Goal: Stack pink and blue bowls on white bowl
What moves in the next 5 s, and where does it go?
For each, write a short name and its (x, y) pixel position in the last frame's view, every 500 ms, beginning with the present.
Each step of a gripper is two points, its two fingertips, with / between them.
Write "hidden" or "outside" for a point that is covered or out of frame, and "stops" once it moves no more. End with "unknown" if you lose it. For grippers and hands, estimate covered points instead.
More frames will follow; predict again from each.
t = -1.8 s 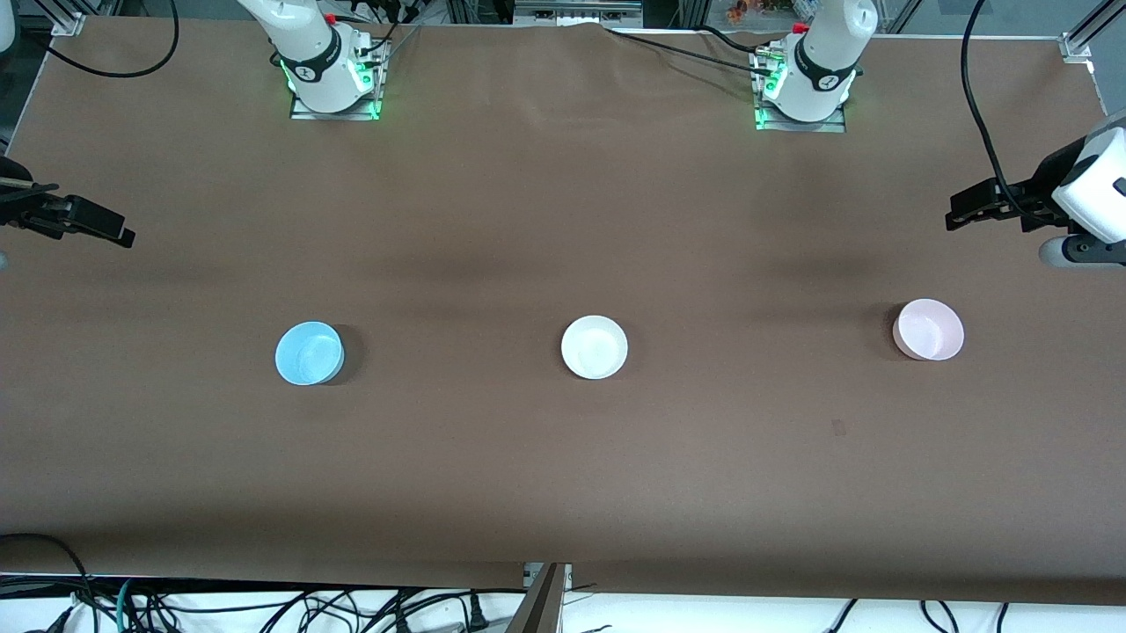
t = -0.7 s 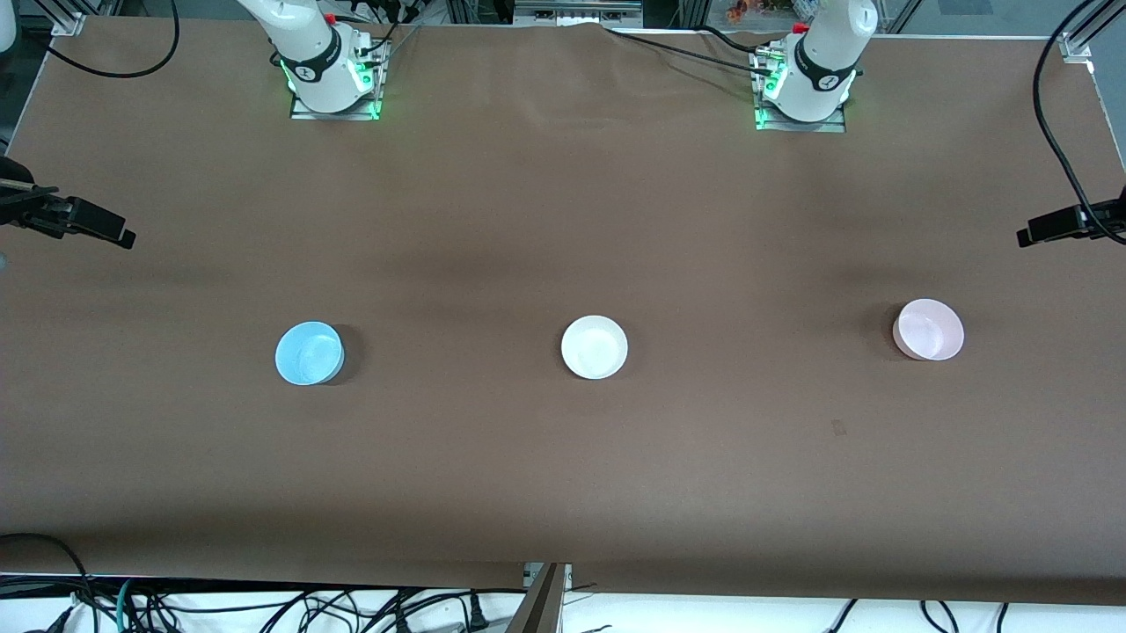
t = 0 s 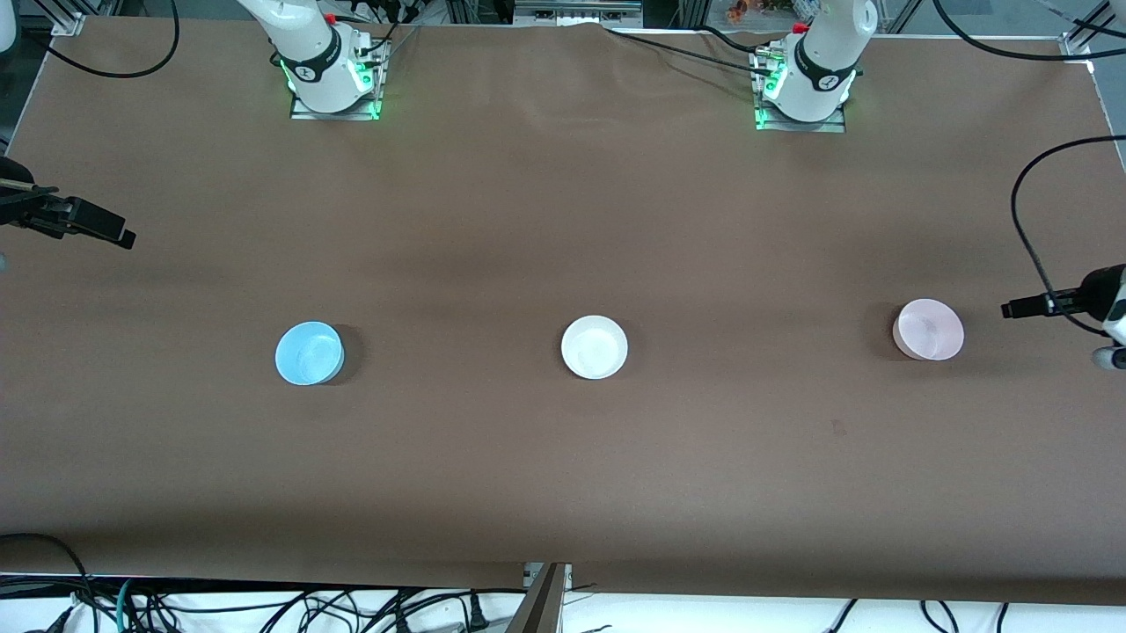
pink bowl: (927, 331) (927, 331) (927, 331) (924, 331) (913, 335) (863, 352) (696, 339) (603, 329) (593, 338) stops
robot's left gripper: (1004, 311)/(1057, 304) (960, 323)/(1003, 322) (944, 319)/(979, 324) (935, 324)/(957, 328) (942, 330)/(943, 331) (887, 355)/(888, 356) (721, 340)/(722, 340) (628, 325)/(629, 325) (619, 334)/(620, 334) stops

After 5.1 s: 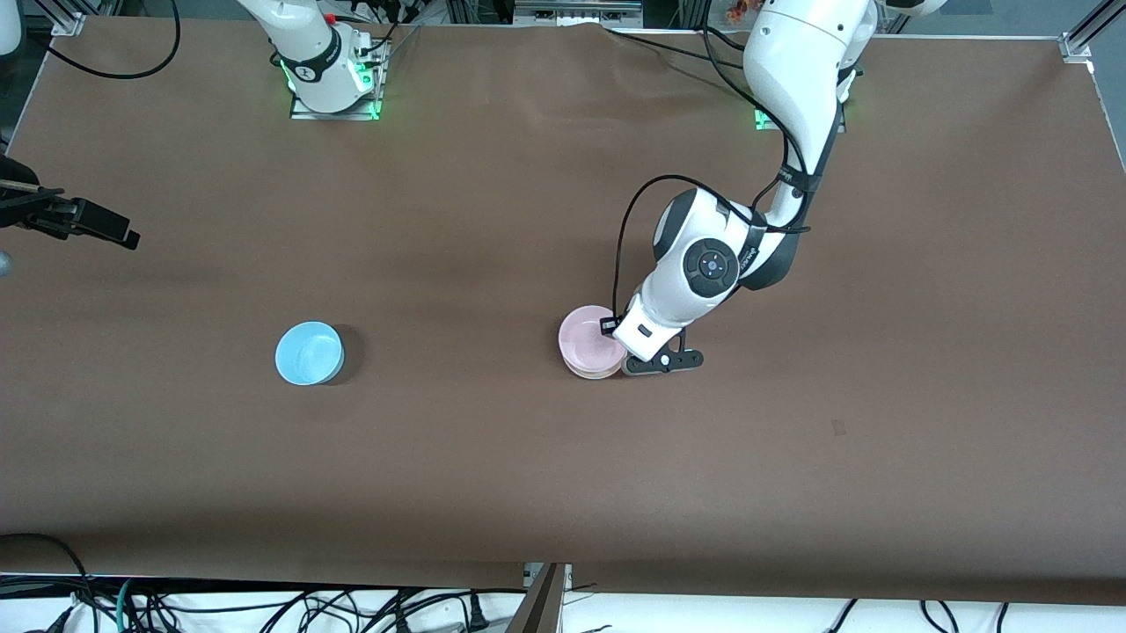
robot's left gripper: (618, 336)/(620, 336) (622, 339)/(623, 339) (620, 340)/(629, 339) (611, 346)/(653, 342) (738, 347)/(788, 334) (925, 315)/(971, 289) (998, 254)/(1057, 236) (967, 244)/(1032, 231) (971, 227)/(1038, 214) (974, 224)/(1043, 216) (979, 231)/(1049, 223)
robot's right gripper: (70, 232)/(133, 242) (70, 232)/(133, 242) (70, 232)/(133, 242) (73, 233)/(135, 242) (159, 305)/(215, 310) (221, 357)/(269, 361) (256, 352)/(300, 356) (261, 344)/(304, 347) (249, 347)/(293, 349) (264, 347)/(289, 348) (275, 350)/(276, 350)

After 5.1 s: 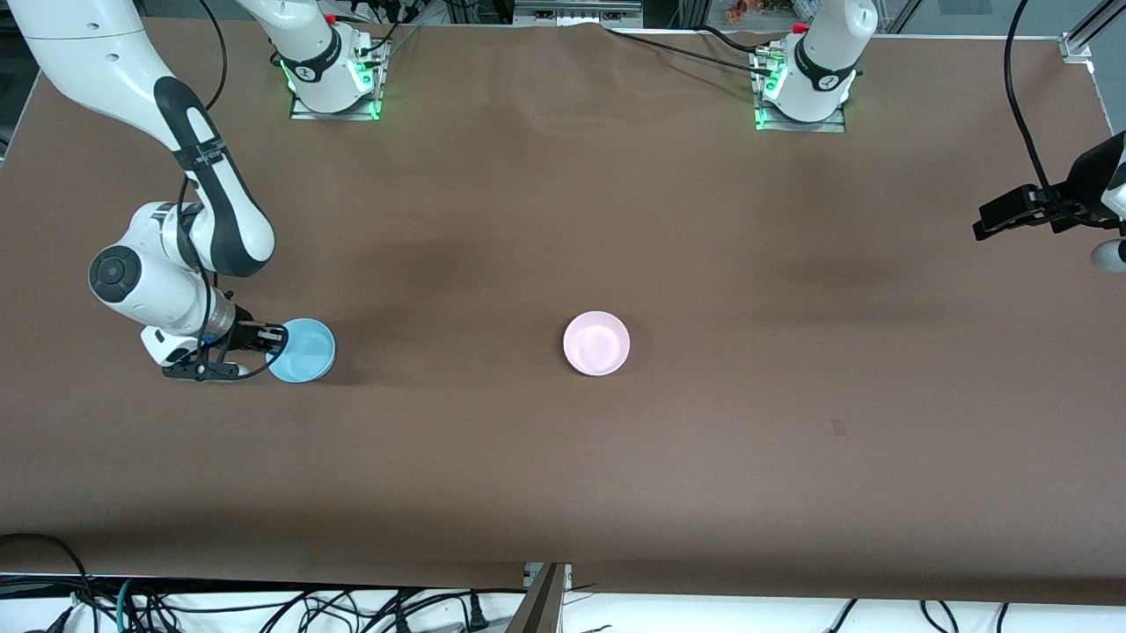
blue bowl: (301, 350) (382, 342) (464, 335) (533, 329) (567, 328) (598, 328) stops
robot's right gripper: (274, 351)/(275, 351) (283, 350)/(284, 350) (407, 328)/(408, 328) (506, 321)/(507, 322) (558, 322)/(559, 322) (569, 324)/(570, 324) (565, 330)/(566, 330) (559, 335)/(568, 337) (554, 342)/(571, 345) (494, 345)/(513, 349) (319, 293)/(345, 295)

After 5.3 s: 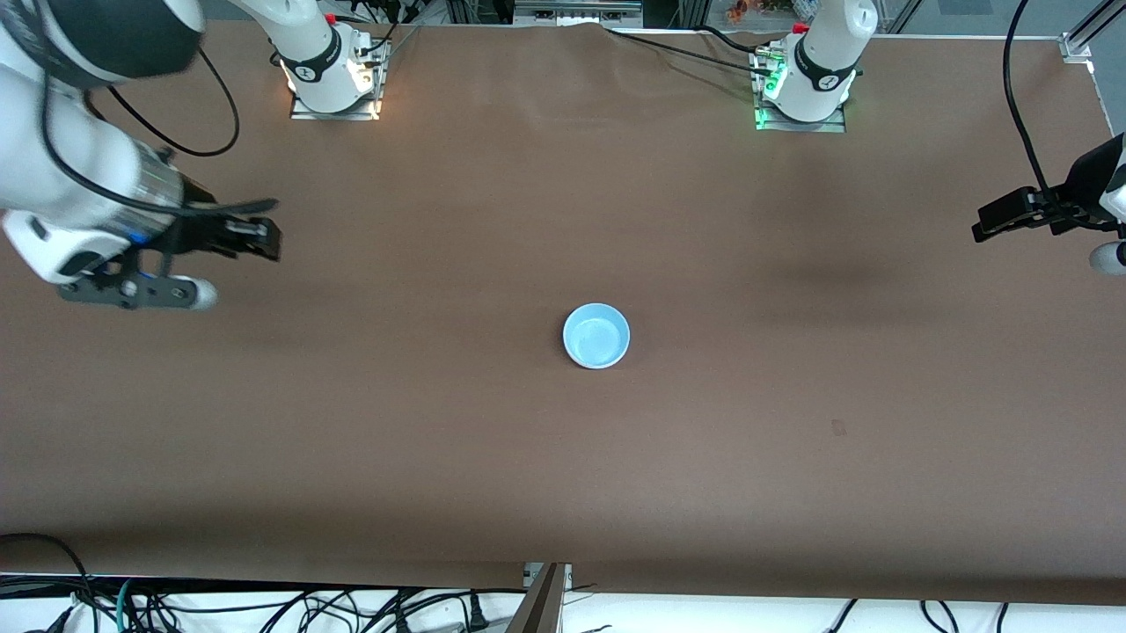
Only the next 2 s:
robot's right gripper: (236, 251)/(273, 253) (163, 212)/(205, 215) (180, 241)/(217, 245) (173, 229)/(219, 233) (150, 233)/(213, 239)

